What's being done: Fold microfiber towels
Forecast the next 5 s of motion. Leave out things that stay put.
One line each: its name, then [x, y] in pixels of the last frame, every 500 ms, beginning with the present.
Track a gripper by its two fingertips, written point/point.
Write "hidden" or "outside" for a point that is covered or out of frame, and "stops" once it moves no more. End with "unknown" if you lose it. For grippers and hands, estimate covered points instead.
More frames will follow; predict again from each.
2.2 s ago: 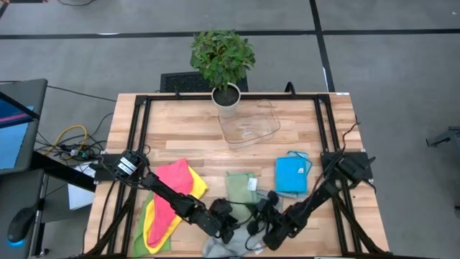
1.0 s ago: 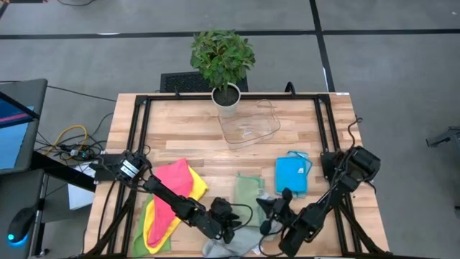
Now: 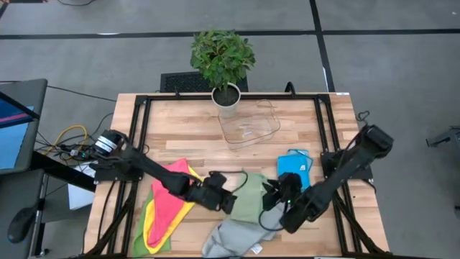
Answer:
pale green microfiber towel: [249, 196] [249, 196] [249, 196] [251, 196] [253, 194] [254, 190] [254, 183] [254, 178] [255, 179] [258, 178] [267, 176]
robot's left gripper: [233, 194]/[237, 197] [228, 190]/[237, 191] [233, 201]/[241, 201] [229, 208]/[236, 208] [228, 209]/[235, 208] [229, 209]/[236, 207] [230, 199]/[237, 196] [232, 194]/[239, 187] [242, 195]/[251, 189] [248, 195]/[250, 194] [262, 188]/[263, 188]
robot's right gripper: [263, 183]/[268, 180] [265, 190]/[275, 186] [259, 180]/[265, 169] [254, 183]/[256, 173] [256, 182]/[256, 181] [264, 167]/[264, 167] [263, 162]/[264, 161] [258, 164]/[259, 163] [258, 164]/[259, 163] [259, 163]/[260, 162] [272, 157]/[273, 156]

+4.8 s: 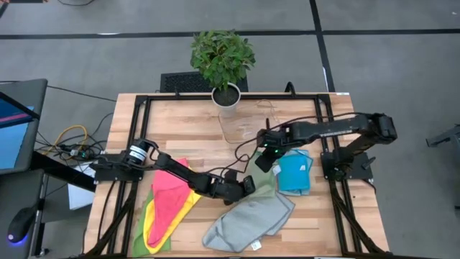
pale green microfiber towel: [260, 177] [278, 175] [295, 174] [297, 173] [296, 172] [295, 170] stops
robot's left gripper: [254, 191]/[255, 191] [272, 189]/[272, 189] [289, 191]/[290, 191] [288, 191]/[288, 191] [287, 189]/[287, 188] [287, 194]/[290, 193] [288, 207]/[295, 205] [301, 210]/[299, 206] [292, 201]/[282, 194] [286, 207]/[275, 200] [249, 224]/[239, 237]
robot's right gripper: [265, 158]/[265, 157] [285, 158]/[286, 158] [303, 154]/[304, 153] [305, 157]/[306, 156] [303, 152]/[304, 151] [300, 151]/[302, 148] [296, 152]/[301, 146] [291, 155]/[298, 150] [298, 182]/[301, 178] [301, 186]/[304, 182] [298, 199]/[302, 193]

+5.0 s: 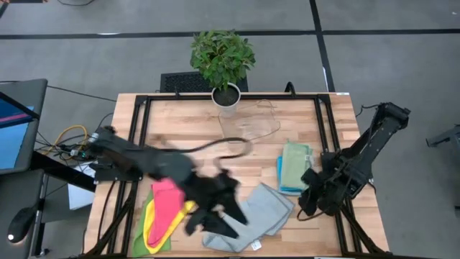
grey microfiber towel: [249, 219] [249, 219] [249, 219] [249, 219] [249, 219] [249, 219] [249, 219] [257, 219] [264, 219] stops
robot's left gripper: [249, 224]/[239, 237] [200, 217]/[204, 230] [206, 201]/[214, 210] [231, 201]/[237, 209] [233, 197]/[239, 205] [234, 194]/[240, 202] [235, 191]/[241, 199] [237, 184]/[243, 191] [250, 191]/[257, 199] [266, 178]/[272, 184] [264, 181]/[270, 187]
robot's right gripper: [298, 199]/[302, 193] [277, 205]/[280, 195] [283, 211]/[289, 202] [285, 212]/[292, 203] [282, 214]/[289, 207] [286, 212]/[288, 209] [291, 213]/[291, 213] [305, 204]/[306, 203] [307, 203]/[308, 202] [304, 207]/[309, 202] [306, 209]/[311, 205]

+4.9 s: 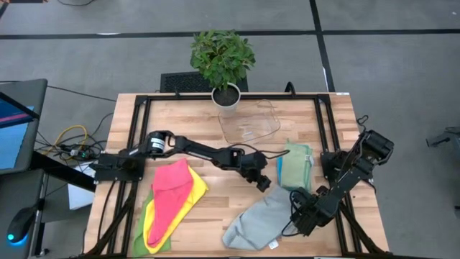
grey microfiber towel: [264, 219] [264, 219] [264, 219] [263, 219] [255, 219] [247, 219] [243, 220] [242, 220] [242, 220] [241, 192] [243, 146]
robot's left gripper: [263, 182]/[269, 187] [267, 182]/[273, 188] [272, 183]/[278, 191] [273, 188]/[277, 194] [257, 198]/[257, 198] [232, 193]/[232, 193] [227, 190]/[227, 190] [228, 189]/[228, 189] [229, 188]/[229, 188] [227, 169]/[227, 169] [232, 141]/[232, 141]
robot's right gripper: [306, 209]/[311, 205] [305, 209]/[310, 205] [305, 209]/[310, 205] [305, 210]/[310, 205] [302, 211]/[306, 207] [283, 202]/[288, 198] [265, 189]/[271, 182] [254, 183]/[259, 175] [256, 181]/[256, 181] [254, 173]/[254, 173] [259, 151]/[259, 150]

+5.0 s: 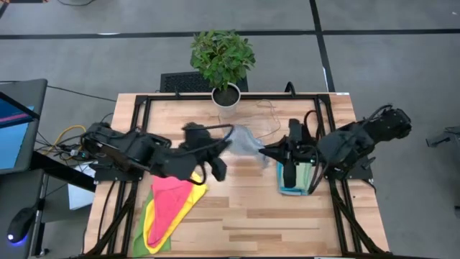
grey microfiber towel: [243, 146] [236, 177] [224, 204] [214, 214] [219, 201] [221, 199] [224, 196] [224, 200] [223, 204] stops
robot's left gripper: [232, 141]/[232, 141] [230, 150]/[230, 150] [219, 198]/[219, 198] [217, 184]/[217, 184] [219, 158]/[219, 158] [224, 152]/[224, 153] [231, 146]/[231, 146] [231, 151]/[231, 151] [226, 157]/[226, 157] [220, 168]/[220, 169] [217, 174]/[217, 174]
robot's right gripper: [259, 151]/[259, 150] [257, 168]/[257, 167] [231, 213]/[231, 213] [236, 201]/[236, 201] [247, 182]/[247, 181] [249, 180]/[249, 179] [256, 172]/[257, 171] [255, 174]/[255, 173] [248, 184]/[249, 183] [243, 196]/[244, 195] [243, 199]/[243, 198]

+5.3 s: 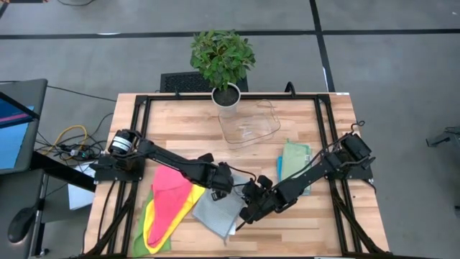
robot's left gripper: [217, 175]/[218, 175] [212, 169]/[215, 178] [225, 172]/[228, 182] [226, 169]/[229, 177] [227, 173]/[229, 182] [224, 170]/[227, 179] [225, 170]/[227, 179] [226, 178]/[227, 185] [233, 177]/[233, 177] [230, 179]/[230, 179] [223, 187]/[223, 187]
robot's right gripper: [243, 199]/[243, 198] [244, 200]/[244, 200] [244, 202]/[244, 201] [242, 203]/[242, 202] stops

